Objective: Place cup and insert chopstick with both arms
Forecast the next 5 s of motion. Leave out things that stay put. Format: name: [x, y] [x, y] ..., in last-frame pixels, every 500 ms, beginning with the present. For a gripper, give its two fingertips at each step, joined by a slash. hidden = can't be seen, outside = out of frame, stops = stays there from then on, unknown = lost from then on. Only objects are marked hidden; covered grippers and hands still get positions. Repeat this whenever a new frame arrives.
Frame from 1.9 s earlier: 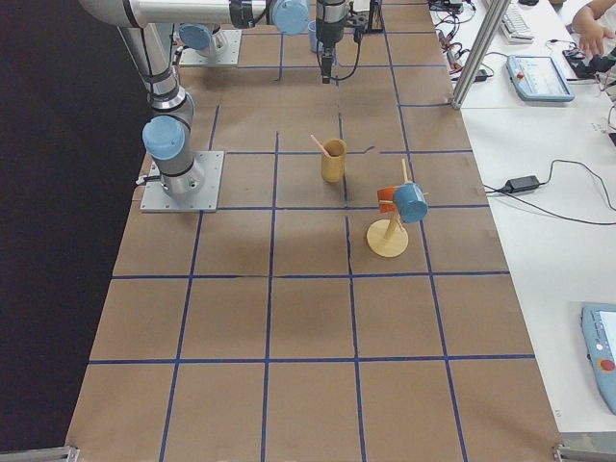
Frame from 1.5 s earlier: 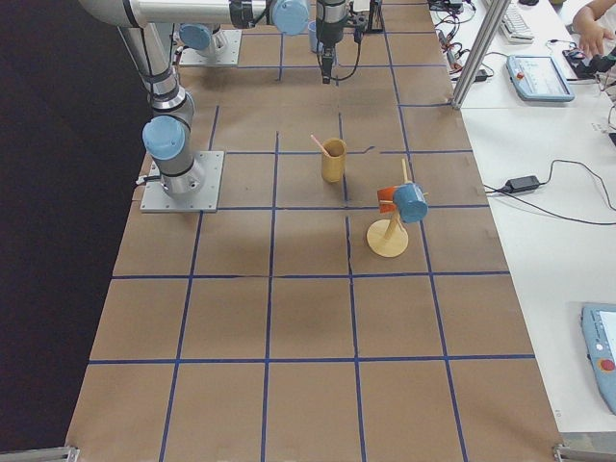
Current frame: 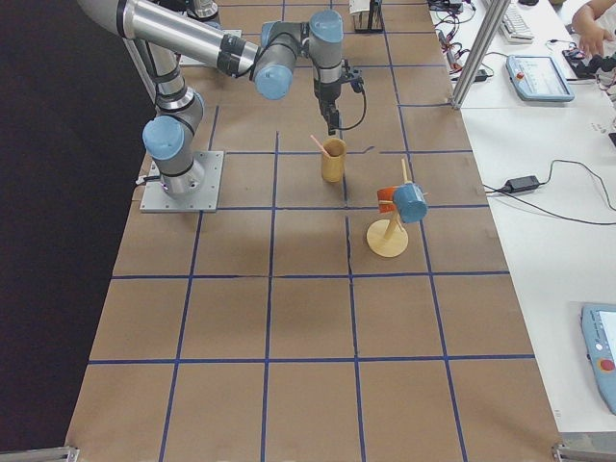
pink chopstick: [325, 152] [325, 152] [325, 152] [325, 152] [327, 153] [328, 153] [331, 152] [334, 145] [337, 133] [341, 119] [346, 103]
tan wooden cup: [333, 161] [333, 161] [333, 161] [333, 161] [333, 161] [333, 161] [334, 161] [337, 164] [341, 168] stops
light blue cup: hidden hidden hidden [318, 37] [319, 36] [321, 36] [340, 49] [345, 65] [341, 82] [340, 91] [339, 91]
robot's left gripper: outside [316, 4]/[316, 15] [316, 13]/[316, 24] [316, 19]/[317, 29] [316, 25]/[316, 28] [321, 25]/[321, 25] [340, 30]/[340, 31] [345, 57]/[345, 58] [339, 76]/[339, 77] [336, 82]/[336, 83] [336, 68]/[340, 78]
robot's right gripper: [323, 117]/[330, 137] [314, 133]/[321, 152] [313, 136]/[320, 156] [314, 139]/[319, 155] [316, 145]/[318, 151] [320, 146]/[320, 148] [321, 145]/[322, 146] [325, 135]/[326, 137] [327, 120]/[327, 122] [328, 102]/[328, 104] [328, 87]/[329, 89]

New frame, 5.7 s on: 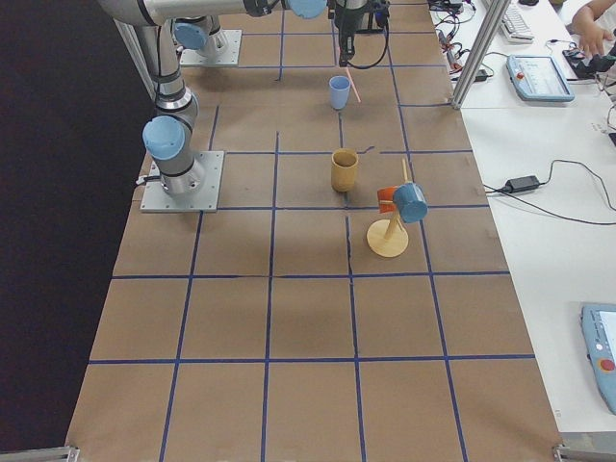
pink chopstick: [352, 83] [349, 73] [344, 63] [339, 60] [333, 61] [333, 66] [331, 69] [327, 71] [329, 76] [331, 82] [331, 82]
robot's left gripper: [330, 5]/[332, 17] outside outside stops
robot's right gripper: [343, 64]/[343, 66] [340, 52]/[340, 54] [335, 42]/[335, 44] [330, 34]/[330, 36] [327, 39]/[327, 41] [327, 45]/[327, 47] [328, 49]/[328, 51] [330, 48]/[329, 57] [341, 40]/[341, 57] [343, 42]/[346, 58] [328, 53]/[331, 70]

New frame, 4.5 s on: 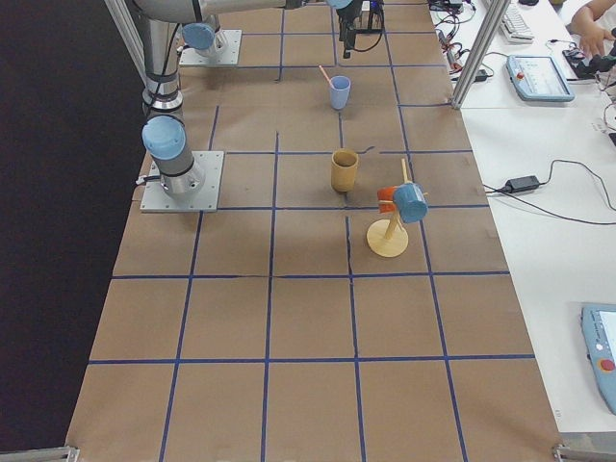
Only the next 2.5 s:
robot's right gripper: [342, 42]/[346, 58] [327, 54]/[331, 70] [313, 69]/[315, 87] [309, 65]/[310, 84] [304, 63]/[304, 83] [305, 63]/[302, 83]

